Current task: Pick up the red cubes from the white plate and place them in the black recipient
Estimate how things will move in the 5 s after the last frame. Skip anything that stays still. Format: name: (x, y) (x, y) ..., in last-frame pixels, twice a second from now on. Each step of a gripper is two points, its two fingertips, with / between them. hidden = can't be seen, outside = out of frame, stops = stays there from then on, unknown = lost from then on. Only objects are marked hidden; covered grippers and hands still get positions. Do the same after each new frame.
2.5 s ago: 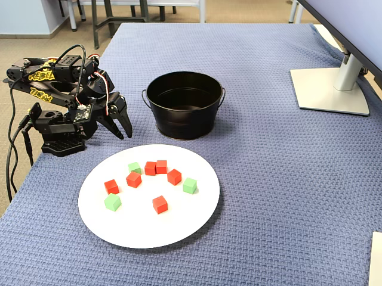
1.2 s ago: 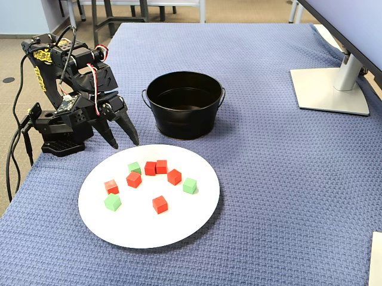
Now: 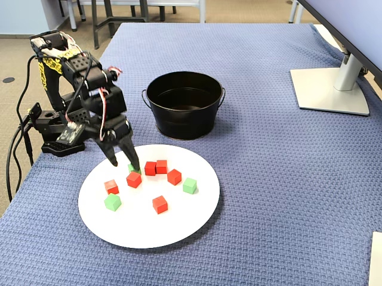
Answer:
red cube: (134, 180) (133, 176) (133, 172) (141, 155) (169, 112) (182, 104) hidden hidden hidden hidden hidden
gripper: (120, 169)/(133, 172) (125, 181)/(137, 187) (130, 180)/(133, 182) (133, 159)/(135, 159) (184, 90)/(186, 90) (184, 79)/(202, 68) (149, 162)/(167, 165) (152, 188)/(164, 196) (152, 197)/(162, 207) (155, 202)/(165, 211) (162, 200)/(168, 204)

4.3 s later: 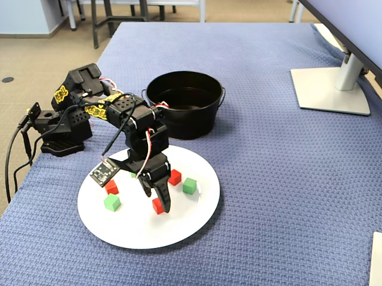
red cube: (160, 204) (160, 204) (160, 204) (160, 204) (160, 204) (159, 201) (166, 159) (185, 80) (187, 105) stops
gripper: (152, 200)/(163, 209) (162, 200)/(171, 206) (162, 199)/(171, 206) (155, 205)/(162, 212) (154, 205)/(160, 210) (155, 205)/(156, 206) (153, 176)/(154, 176) (186, 84)/(187, 83) (188, 102)/(206, 92) (183, 139)/(196, 129) (174, 162)/(186, 152)

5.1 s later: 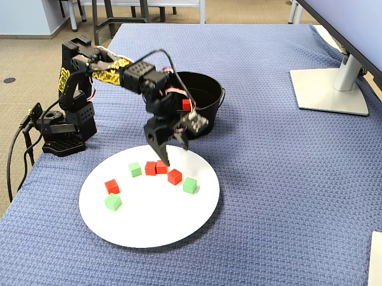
red cube: (174, 177) (174, 177) (173, 178) (178, 163) (183, 97) hidden hidden hidden hidden hidden hidden
gripper: (173, 168)/(185, 158) (172, 182)/(184, 173) (172, 187)/(180, 181) (179, 179)/(181, 178) (188, 95)/(189, 94) (181, 86)/(192, 70) (183, 127)/(198, 118) (173, 145)/(184, 137) (186, 152)/(193, 145) (162, 151)/(168, 143) (153, 153)/(157, 142)

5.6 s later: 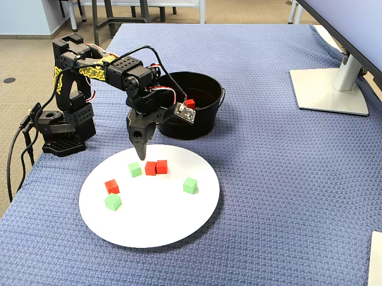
red cube: (150, 169) (150, 169) (150, 169) (150, 169) (150, 169) (155, 162) (171, 134) (185, 116) (197, 112) (201, 111) (201, 111)
gripper: (145, 161)/(150, 149) (142, 165)/(146, 152) (148, 173)/(152, 161) (150, 178)/(155, 165) (149, 182)/(154, 170) (149, 179)/(150, 178) (155, 148)/(156, 147) (193, 107)/(194, 105) (193, 81)/(205, 65) (201, 97)/(230, 72) (178, 133)/(201, 130)

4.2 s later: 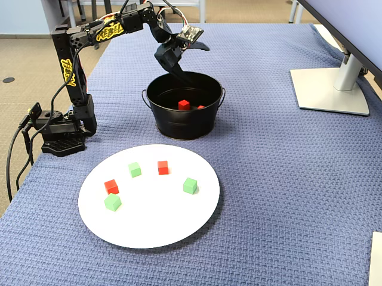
red cube: (163, 167) (163, 167) (163, 167) (163, 167) (163, 167) (163, 167) (163, 167) (164, 166) (168, 140) (177, 102) (185, 110)
gripper: (196, 83)/(214, 60) (194, 110)/(227, 93) (172, 145)/(195, 145) (159, 152)/(181, 151) (155, 162)/(175, 159) (157, 172)/(175, 170) (156, 173)/(171, 171) (158, 171)/(161, 171) (164, 152)/(167, 152) (177, 97)/(179, 96) (176, 86)/(199, 70)

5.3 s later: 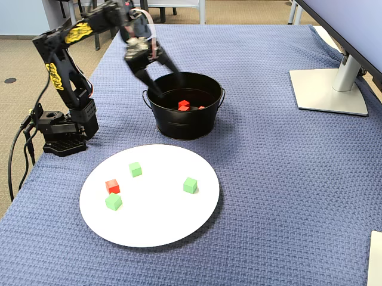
red cube: (112, 187) (112, 187) (112, 187) (112, 187) (112, 187) (112, 187) (107, 189) (116, 167) (154, 111) (183, 89) (193, 108)
gripper: (168, 96)/(180, 90) (133, 133)/(133, 133) (109, 167)/(109, 167) (102, 179)/(121, 177) (104, 185)/(129, 176) (102, 194)/(124, 187) (103, 195)/(106, 194) (110, 179)/(113, 179) (161, 109)/(163, 108) (176, 80)/(182, 75) (174, 84)/(195, 70)

